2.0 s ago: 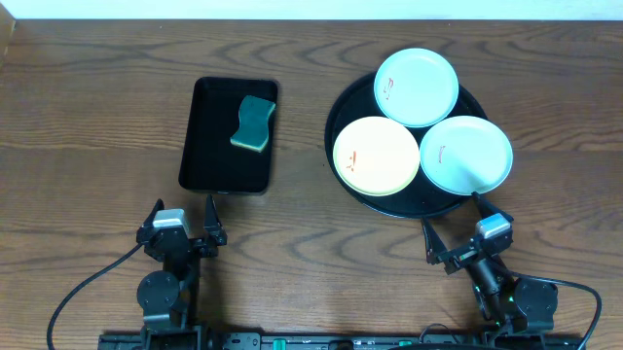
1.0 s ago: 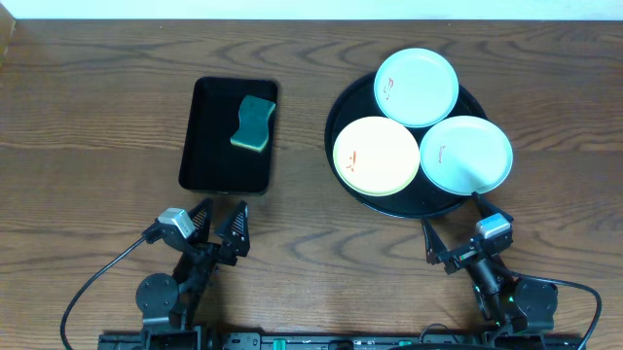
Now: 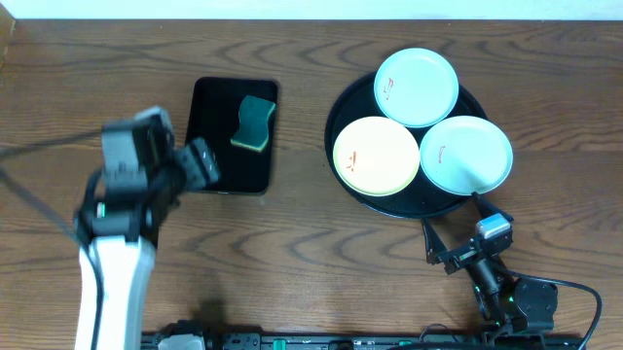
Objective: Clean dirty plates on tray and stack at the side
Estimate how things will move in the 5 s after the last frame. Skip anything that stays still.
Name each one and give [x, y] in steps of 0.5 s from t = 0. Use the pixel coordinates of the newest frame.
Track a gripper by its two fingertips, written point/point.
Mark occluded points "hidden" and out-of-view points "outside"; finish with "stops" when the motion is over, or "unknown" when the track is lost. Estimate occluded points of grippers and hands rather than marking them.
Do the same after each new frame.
green and yellow sponge: [253, 123] [253, 123] [253, 123] [253, 123] [253, 124] [253, 124] [245, 126] [223, 120] [222, 133] stops
robot's left gripper: [167, 165]/[210, 150] [167, 115]/[216, 105] [200, 111]/[239, 107] [223, 116]/[257, 119] [234, 118]/[267, 122] [231, 119]/[265, 125] [242, 124]/[252, 126] [207, 122]/[217, 120] [207, 131]/[234, 124] [200, 134]/[234, 128] [217, 136]/[225, 135]

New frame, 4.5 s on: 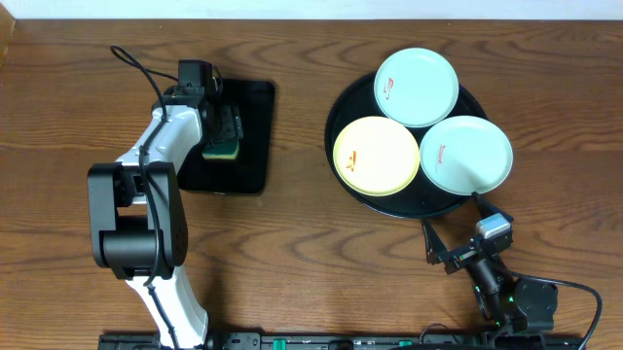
green and yellow sponge: [222, 133] [221, 133] [217, 125] [219, 138] [219, 140] [218, 134] [210, 108] [217, 122] [217, 121] [188, 92] [256, 112]
robot's left gripper: [200, 134]/[234, 128] [217, 136]/[225, 135] [210, 116]/[215, 116] [208, 143]/[228, 137] [203, 143]/[236, 135] [218, 137]/[221, 137] [208, 107]/[212, 106] [218, 116]/[222, 115] [206, 92]/[210, 91] [189, 93]/[193, 92] [273, 114]/[276, 113]
robot's right gripper: [422, 217]/[470, 195] [422, 217]/[470, 195] [422, 217]/[470, 195] [422, 217]/[470, 195] [422, 217]/[470, 195] [422, 217]/[470, 195] [422, 217]/[470, 195] [422, 217]/[470, 195] [422, 217]/[470, 195] [423, 216]/[471, 194] [420, 235]/[469, 193]

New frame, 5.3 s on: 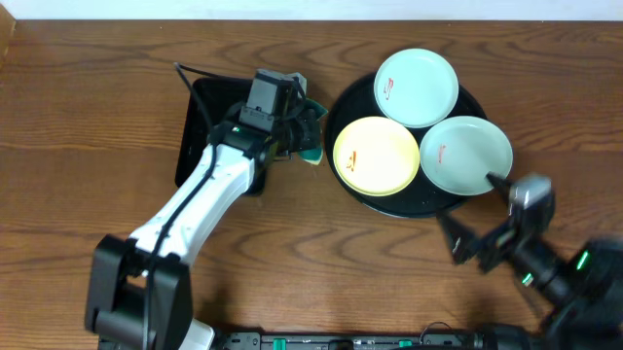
green and yellow sponge: [311, 132] [345, 139] [368, 155] [355, 140] [344, 114] stops
robot's left gripper: [315, 127]/[318, 127] [350, 136]/[354, 136] [365, 155]/[380, 153] [340, 129]/[367, 126] [333, 125]/[360, 123] [283, 116]/[314, 121] [302, 85]/[335, 96] [303, 104]/[334, 115] stops
robot's right gripper: [436, 204]/[485, 173] [442, 110]/[486, 103] [421, 114]/[463, 120] [407, 126]/[452, 131] [390, 124]/[434, 127] [388, 115]/[430, 118] [373, 134]/[411, 133] [375, 143]/[410, 138] [381, 135]/[415, 126] [396, 148]/[426, 141] [396, 144]/[427, 136]

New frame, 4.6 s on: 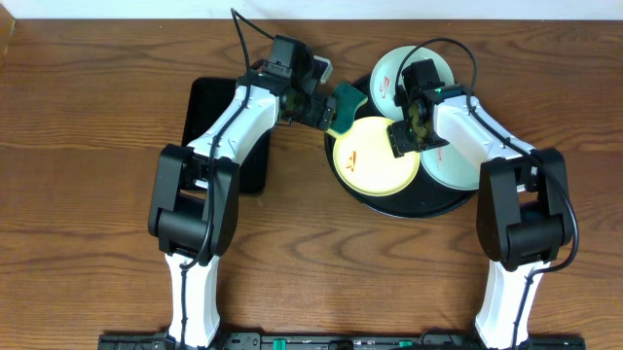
green and yellow sponge: [344, 109] [344, 109] [344, 109] [344, 109] [344, 109] [342, 110] [341, 112] [341, 115] [339, 111] [335, 104] [350, 130]
light blue plate: [464, 151] [464, 151] [464, 151] [464, 151] [464, 152] [464, 152] [463, 153] [463, 153] [463, 153] [462, 154] [456, 163]
robot's left gripper: [303, 103]/[334, 115] [303, 103]/[334, 115] [303, 106]/[333, 117] [303, 103]/[334, 115] [314, 95]/[343, 114] [317, 77]/[347, 99] [328, 88]/[357, 107] [327, 99]/[354, 116] [335, 111]/[346, 117] [333, 101]/[338, 103] [352, 139]/[357, 139]
robot's right gripper: [396, 148]/[425, 141] [397, 138]/[423, 130] [396, 142]/[415, 135] [409, 146]/[413, 145] [411, 145]/[412, 145] [411, 146]/[412, 145] [411, 147]/[411, 146] [410, 147]/[411, 147] [409, 147]/[410, 147] stops

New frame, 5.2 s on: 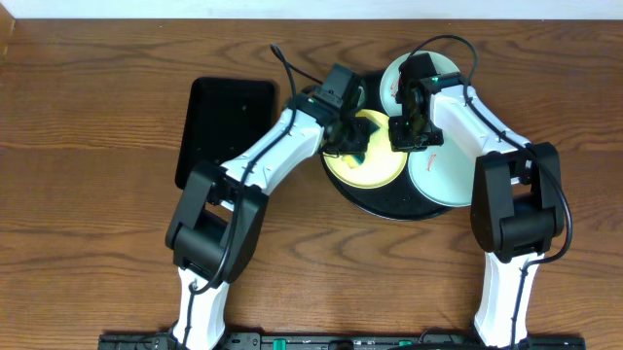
green and yellow sponge: [356, 142] [355, 146] [354, 151] [357, 152] [364, 151] [362, 147] [338, 127] [342, 120] [352, 142] [347, 138] [319, 123]
yellow plate: [365, 149] [365, 149] [365, 149] [365, 149] [366, 149] [364, 147] [356, 143] [357, 154] [357, 157] [355, 155] [349, 148]
light blue plate: [454, 167] [454, 167] [454, 167] [454, 167] [454, 167] [451, 169] [439, 176] [444, 171] [445, 170] [442, 173] [434, 177]
round black tray: [404, 145] [404, 145] [404, 145] [404, 145] [404, 145] [403, 145] [395, 145] [392, 146] [392, 147] [391, 147] [386, 147]
robot's left gripper: [357, 143]/[365, 143] [341, 142]/[368, 144] [340, 147]/[367, 153] [342, 148]/[366, 155] [359, 151]/[364, 152] [351, 148]/[355, 149] [313, 128]/[317, 129] [331, 107]/[336, 107] [348, 141]/[353, 141] [332, 141]/[336, 141] [297, 119]/[301, 120]
robot's right gripper: [404, 148]/[404, 148] [403, 148]/[403, 148] [403, 148]/[403, 148] [403, 148]/[403, 148] [403, 148]/[403, 148] [403, 149]/[403, 149] [394, 151]/[394, 151] [397, 153]/[397, 153] [397, 153]/[397, 153] [394, 153]/[394, 153] [389, 153]/[389, 153]

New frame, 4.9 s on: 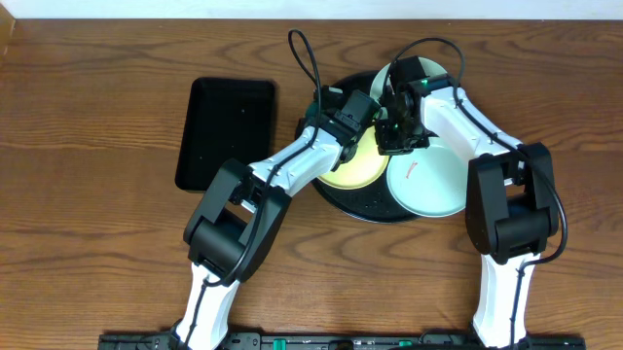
green and yellow sponge: [329, 123] [278, 123] [227, 123] [208, 130] stops
yellow plate: [349, 151] [350, 140] [351, 129] [352, 94] [367, 86] [407, 90] [480, 103] [519, 122] [519, 133] stops
robot's left gripper: [303, 127]/[307, 127] [233, 77]/[238, 75] [206, 115]/[211, 113] [194, 124]/[199, 122] stops
robot's right gripper: [388, 152]/[388, 152] [387, 153]/[387, 153] [388, 117]/[388, 117] [397, 79]/[397, 79] [392, 67]/[392, 67] [422, 89]/[422, 89] [555, 118]/[555, 118] [573, 150]/[573, 150] [531, 135]/[552, 154] [431, 100]/[470, 115] [432, 76]/[473, 86]

